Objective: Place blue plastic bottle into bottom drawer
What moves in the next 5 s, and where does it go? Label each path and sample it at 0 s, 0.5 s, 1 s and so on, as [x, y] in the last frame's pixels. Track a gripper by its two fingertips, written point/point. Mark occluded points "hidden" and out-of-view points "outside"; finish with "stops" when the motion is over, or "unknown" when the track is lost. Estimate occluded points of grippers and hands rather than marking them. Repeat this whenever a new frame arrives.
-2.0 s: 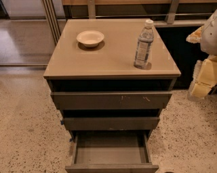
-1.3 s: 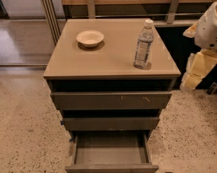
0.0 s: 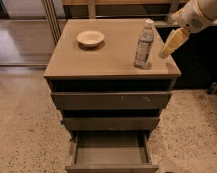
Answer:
clear plastic bottle with blue label: [144, 46] [144, 46] [144, 46] [144, 46] [143, 45] [142, 45] [141, 45] [143, 47] [145, 50] [146, 56] [145, 69]
robot gripper with yellow fingers: [161, 56]/[172, 17] [159, 56]/[170, 19] [152, 55]/[164, 23] [143, 53]/[153, 26] [138, 52]/[145, 29] [134, 50]/[141, 33] [134, 50]/[139, 35] [136, 52]/[141, 36] [139, 56]/[145, 36] [141, 64]/[147, 41] [139, 78]/[146, 54]

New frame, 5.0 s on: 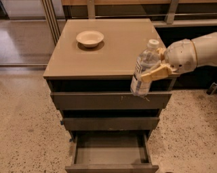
clear plastic bottle with blue label: [145, 69] [141, 96] [136, 115] [136, 118] [136, 121] [135, 126] [134, 129] [132, 136] [130, 144] stops
robot gripper with yellow fingers: [139, 78]/[146, 54] [136, 104]/[142, 81] [131, 122]/[136, 101] [131, 125]/[136, 105] [131, 127]/[136, 110] [130, 132]/[134, 116] [129, 135]/[133, 119] [128, 143]/[132, 127] [126, 150]/[129, 135] stops

